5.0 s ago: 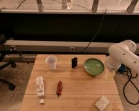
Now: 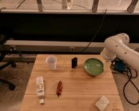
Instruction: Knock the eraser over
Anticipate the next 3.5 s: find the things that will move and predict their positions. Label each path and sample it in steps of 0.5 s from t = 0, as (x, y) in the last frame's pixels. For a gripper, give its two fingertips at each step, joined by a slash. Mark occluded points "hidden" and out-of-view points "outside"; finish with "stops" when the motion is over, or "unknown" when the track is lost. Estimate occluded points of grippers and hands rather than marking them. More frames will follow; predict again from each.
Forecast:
black eraser: (74, 63) (74, 63) (74, 63) (74, 63) (74, 63) (74, 63) (73, 62) (71, 61)
robot's right gripper: (105, 70)/(101, 56) (101, 68)/(98, 60) (94, 66)/(94, 64) (89, 65)/(89, 64) (83, 64)/(82, 64) (77, 64)/(77, 63) (74, 61)/(74, 60) (71, 59)/(71, 58)

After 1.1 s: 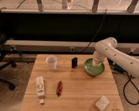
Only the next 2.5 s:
black eraser: (74, 63) (74, 63) (74, 63) (74, 62) (72, 62) (70, 61)
robot's right gripper: (94, 65)/(93, 64) (88, 65)/(88, 64) (81, 64)/(81, 64) (76, 63)/(76, 62) (74, 61)/(74, 60) (70, 58)/(70, 58)

